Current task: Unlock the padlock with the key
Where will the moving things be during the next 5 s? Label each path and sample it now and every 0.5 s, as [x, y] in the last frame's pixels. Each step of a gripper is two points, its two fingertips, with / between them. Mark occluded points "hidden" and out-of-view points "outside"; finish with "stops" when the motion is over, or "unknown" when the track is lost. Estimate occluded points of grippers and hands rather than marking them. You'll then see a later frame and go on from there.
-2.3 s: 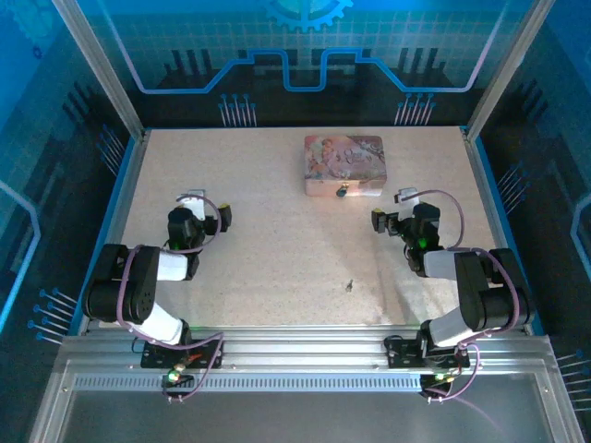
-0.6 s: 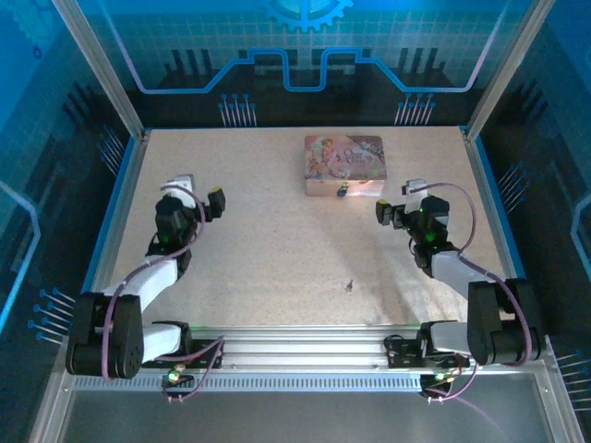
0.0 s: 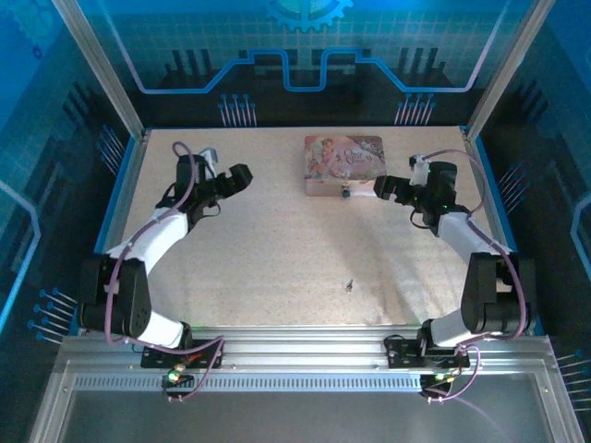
pink illustrated tin box: [345, 165] [345, 165] [345, 165] [345, 165] [339, 171] [325, 187] [312, 204] [308, 211] stops
small blue padlock: [345, 191] [345, 191] [345, 191] [344, 191] [336, 197] [321, 214] [308, 233] [304, 241] stops
robot's left gripper: [225, 185]/[247, 173] [273, 171]/[292, 161] [294, 174]/[311, 165] [304, 170]/[320, 162] [299, 173]/[316, 165] [282, 190]/[300, 182] [267, 210]/[285, 202] [261, 219]/[284, 210] [258, 245]/[281, 238] [262, 263]/[284, 255] [260, 260]/[283, 253]
robot's right gripper: [378, 181]/[404, 185] [379, 169]/[402, 176] [371, 168]/[391, 177] [364, 166]/[382, 174] [357, 172]/[376, 180] [340, 195]/[361, 200] [327, 219]/[349, 220] [332, 229]/[358, 230] [349, 261]/[372, 260] [343, 296]/[362, 291] [344, 292]/[356, 288]

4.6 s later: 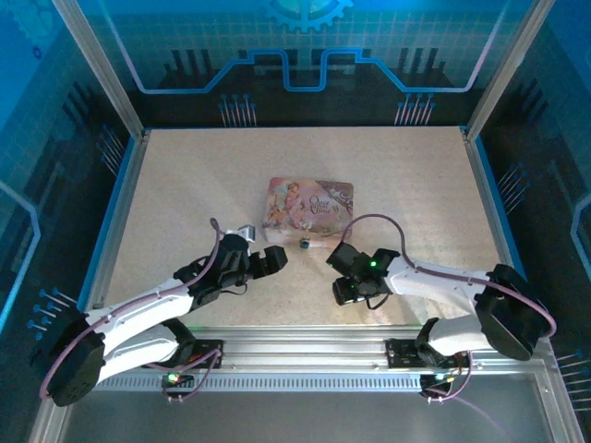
robot's right gripper: [342, 294]/[360, 290] [345, 292]/[355, 288] [345, 291]/[353, 288] [347, 289]/[350, 288] [353, 281]/[353, 281] [348, 278]/[357, 276] [345, 282]/[355, 280] [343, 278]/[350, 277] stops

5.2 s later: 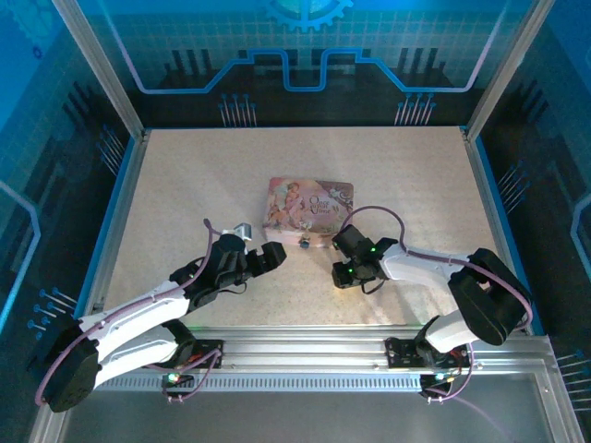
robot's left gripper: [261, 261]/[283, 251] [261, 261]/[283, 251] [261, 261]/[283, 251] [261, 262]/[283, 252] [264, 264]/[285, 252] [276, 257]/[292, 247] [292, 253]/[302, 249] [303, 256]/[310, 256] [307, 258]/[310, 258] [306, 252]/[306, 252] [298, 240]/[299, 240]
robot's right gripper: [339, 279]/[345, 278] [339, 279]/[347, 277] [337, 280]/[344, 279] [337, 278]/[338, 278] [334, 263]/[334, 263] [325, 257]/[325, 256] [317, 268]/[318, 267] [313, 266]/[313, 266] [311, 267]/[311, 267] [314, 273]/[317, 255] [321, 244]/[330, 231]

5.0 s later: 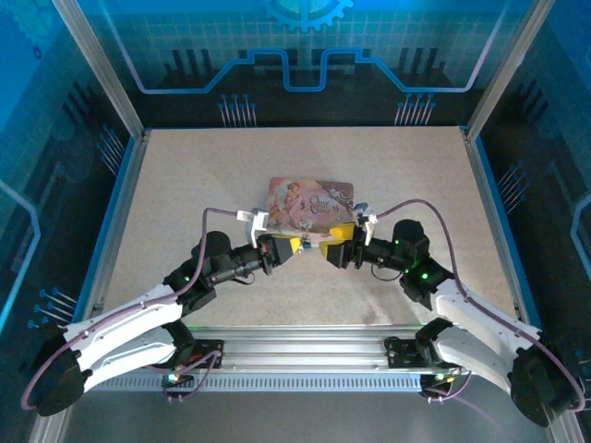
small metal key: [301, 246] [301, 244] [301, 244] [300, 244] [303, 244] [319, 242] [329, 232] [323, 226] [316, 226] [313, 224] [314, 218]
robot's left gripper: [299, 240]/[299, 240] [298, 235]/[298, 235] [298, 235]/[298, 235] [298, 235]/[298, 235] [296, 236]/[298, 237] [281, 238]/[294, 244] [277, 253]/[299, 259] [278, 257]/[301, 262] [273, 256]/[296, 258] [275, 253]/[297, 256] [276, 246]/[297, 248]
robot's right gripper: [321, 244]/[331, 231] [310, 253]/[313, 242] [301, 250]/[303, 243] [300, 245]/[301, 244] [305, 245]/[305, 244] [327, 239]/[327, 239] [332, 227]/[332, 227] [325, 221]/[326, 221] [323, 222]/[324, 222] [316, 226]/[316, 226] [320, 215]/[320, 215]

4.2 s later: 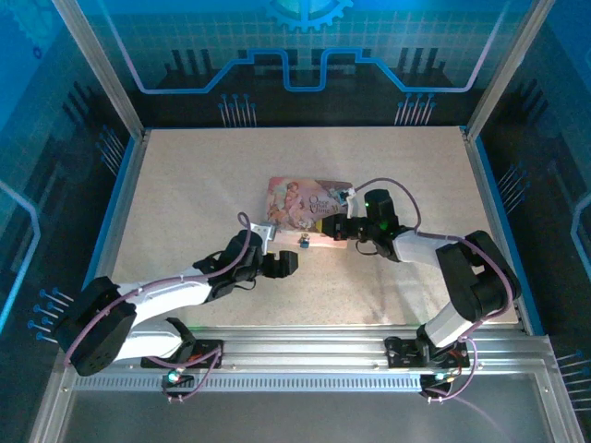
small metal key: [313, 227] [314, 221] [314, 215] [315, 209] [315, 218] stops
robot's left gripper: [272, 254]/[295, 257] [278, 251]/[299, 255] [276, 245]/[297, 248] [277, 245]/[298, 248] [280, 244]/[300, 248] [284, 247]/[302, 250] [283, 235]/[301, 239] [286, 235]/[303, 239] [293, 240]/[309, 244] [298, 241]/[310, 243] [303, 241]/[313, 243]
robot's right gripper: [318, 225]/[318, 225] [316, 226]/[316, 226] [321, 203]/[322, 203] [323, 209]/[324, 209] [317, 220]/[317, 220] stops

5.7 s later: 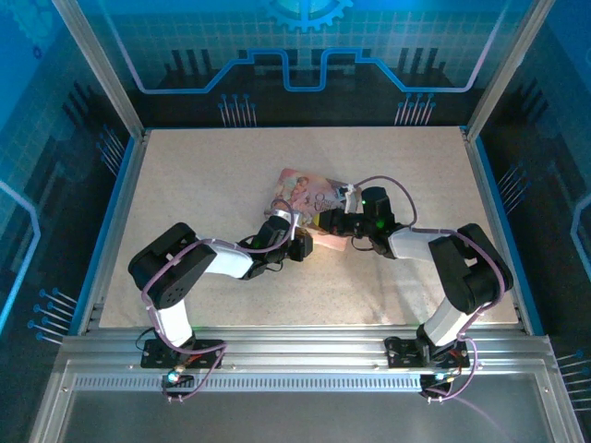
small metal key: [311, 221] [319, 226] [327, 251] [329, 252] [325, 252] [322, 250] [320, 250] [320, 251] [320, 250] stops
robot's right gripper: [315, 220]/[315, 220] [324, 226]/[325, 226] [331, 252]/[331, 251] [331, 253]/[331, 253] [326, 256]/[327, 256] [324, 254]/[324, 254] [322, 252]/[322, 252] [323, 255]/[323, 254] [322, 252]/[322, 251] stops

